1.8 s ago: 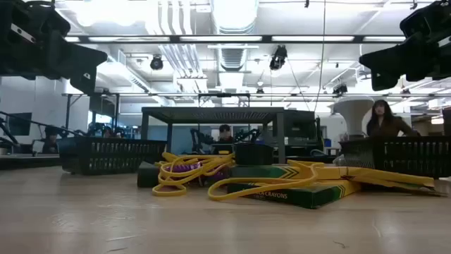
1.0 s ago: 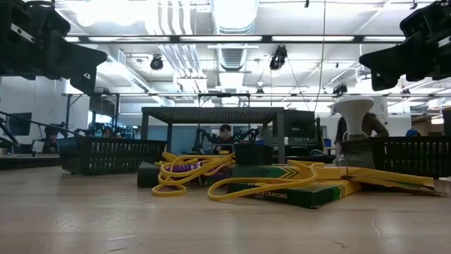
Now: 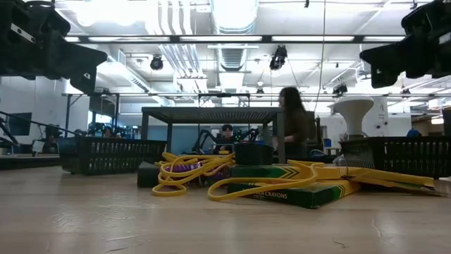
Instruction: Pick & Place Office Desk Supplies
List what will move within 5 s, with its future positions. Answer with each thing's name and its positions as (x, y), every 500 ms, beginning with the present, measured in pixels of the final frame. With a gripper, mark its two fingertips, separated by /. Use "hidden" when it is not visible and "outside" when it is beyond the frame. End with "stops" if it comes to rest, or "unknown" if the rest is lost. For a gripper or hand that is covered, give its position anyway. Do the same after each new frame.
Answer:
black slotted plastic basket: (113, 155) (113, 155) (113, 155) (113, 155) (113, 155) (113, 155) (113, 155) (92, 148) (161, 58) (202, 59) (212, 84)
robot's left gripper: (107, 59)/(106, 59) (107, 59)/(106, 59) (110, 61)/(109, 61) (109, 20)/(109, 19) (146, 69)/(146, 69) (97, 106)/(94, 106) (79, 139)/(58, 142) (75, 149)/(70, 150) (155, 15)/(154, 14) (215, 38)/(215, 38) (216, 83)/(216, 83)
robot's right gripper: (363, 52)/(362, 53) (362, 56)/(362, 56) (348, 59)/(347, 60) (330, 77)/(329, 77) (321, 79)/(321, 80) (320, 85)/(320, 86) (320, 86)/(320, 87) stops

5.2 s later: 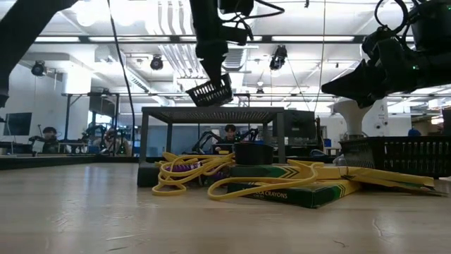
black slotted plastic basket: (402, 157) (402, 157) (402, 157) (402, 157) (402, 157) (402, 157) (402, 157) (402, 157) (402, 157) (395, 148) (361, 95)
robot's left gripper: (216, 88)/(216, 88) (217, 87)/(218, 88) (227, 82)/(228, 83) (211, 58)/(212, 58) (189, 75)/(187, 71) (155, 101)/(153, 97) stops
robot's right gripper: (321, 89)/(321, 90) (321, 90)/(321, 90) (321, 90)/(321, 90) (323, 85)/(323, 86) (324, 37)/(323, 38) (316, 76)/(315, 78) (426, 81)/(404, 89) outside/(417, 119) (437, 144)/(416, 143) (428, 154)/(427, 154) (383, 71)/(382, 71)

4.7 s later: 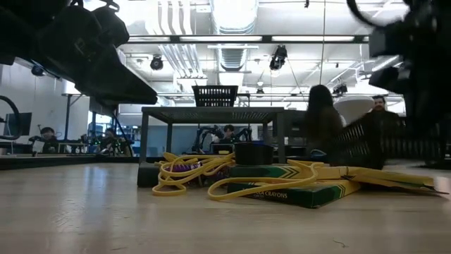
black slotted plastic basket: (391, 141) (341, 65) (309, 21) (288, 26) (264, 43) (263, 58) (264, 82) (261, 92) (258, 92) stops
robot's right gripper: (417, 131)/(417, 131) (362, 38)/(361, 39) (327, 1)/(327, 1) (298, 24)/(298, 24) (272, 38)/(272, 38) (265, 56)/(265, 56) (267, 89)/(267, 88) (263, 91)/(263, 91) (260, 90)/(259, 90) (253, 87)/(253, 86) (274, 49)/(272, 51)

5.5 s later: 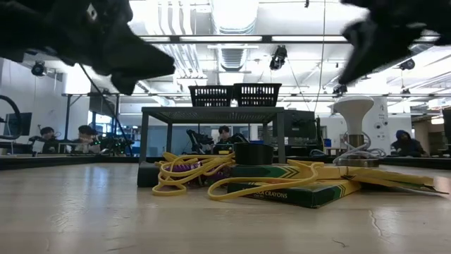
black slotted plastic basket: hidden hidden hidden hidden hidden (416, 154) (397, 158) (397, 158) (392, 152) (364, 122) (337, 93)
green and yellow crayon box: (285, 174) (285, 174) (285, 174) (285, 174) (285, 174) (285, 174) (272, 173) stops
worn yellow crayon box: (388, 179) (388, 179) (388, 179) (388, 179) (388, 179) (388, 179) (358, 176) stops
tangle of yellow rubber bands: (190, 172) (190, 172) (190, 172) (190, 172) (190, 172) (190, 172) (181, 171) stops
black tape roll: (254, 154) (254, 154) (254, 154) (254, 154) (254, 154) (254, 154) (240, 153) stops
purple spiral coil: (192, 171) (192, 171) (192, 171) (192, 171) (192, 171) (192, 171) (180, 170) stops
robot's left gripper: (177, 69)/(175, 62) (224, 86)/(225, 83) (225, 99)/(227, 96) (224, 102)/(225, 100) (224, 101)/(226, 99) (227, 96)/(229, 94) (287, 71)/(289, 68) (357, 88)/(362, 86) (389, 121)/(398, 120) (384, 136)/(393, 137) (371, 104)/(371, 104)
robot's right gripper: (352, 86)/(347, 86) outside/(431, 117) outside outside (442, 114)/(442, 114) (393, 146)/(393, 146) (355, 141)/(352, 143) (340, 88)/(340, 91) (335, 78)/(335, 82) (334, 85)/(334, 87) (334, 88)/(334, 90)

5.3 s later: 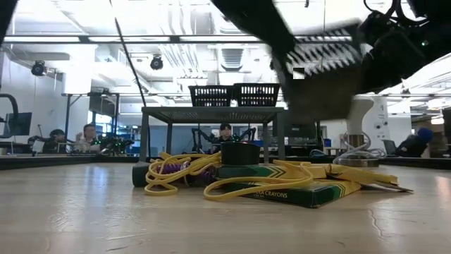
black slotted plastic basket: (320, 75) (186, 45) (156, 65) (160, 86) (163, 95) (165, 96) (167, 94) (166, 95) (166, 95) (166, 95) hidden
robot's left gripper: (286, 44)/(286, 44) (141, 24)/(140, 24) (137, 68)/(136, 68) (145, 83)/(144, 83) (148, 92)/(147, 93) (158, 88)/(155, 91) (166, 77)/(164, 81) (174, 63)/(173, 66) (177, 47)/(173, 43) (190, 91)/(190, 89) (217, 137)/(222, 138)
robot's right gripper: (333, 96)/(332, 97) (328, 96)/(328, 96) (327, 94)/(327, 95) (328, 95)/(327, 96) (327, 94)/(327, 95) (327, 94)/(327, 95) (327, 94)/(327, 95) (327, 94)/(327, 95) (329, 85)/(327, 87) (392, 59)/(363, 74) (448, 135)/(391, 128)

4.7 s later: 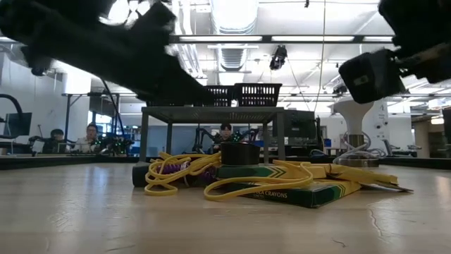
worn yellow crayon box: (358, 176) (358, 176) (358, 176) (333, 174) (325, 173) (317, 173) stops
robot's left gripper: (214, 104)/(219, 103) (216, 136)/(221, 137) (216, 137)/(221, 137) (217, 135)/(222, 135) (217, 135)/(223, 135) (233, 124)/(237, 121) (266, 74)/(268, 81) (269, 76)/(272, 78) (270, 76)/(275, 75) (278, 118)/(282, 121) (295, 147)/(298, 149)
robot's right gripper: (450, 87)/(389, 103) outside/(398, 167) (408, 193)/(360, 167) (355, 185)/(329, 162) (335, 172)/(325, 160) (322, 116)/(322, 116) (301, 62)/(301, 62) (283, 20)/(283, 20) (334, 52)/(334, 52) (360, 143)/(344, 144) (358, 175)/(335, 161)

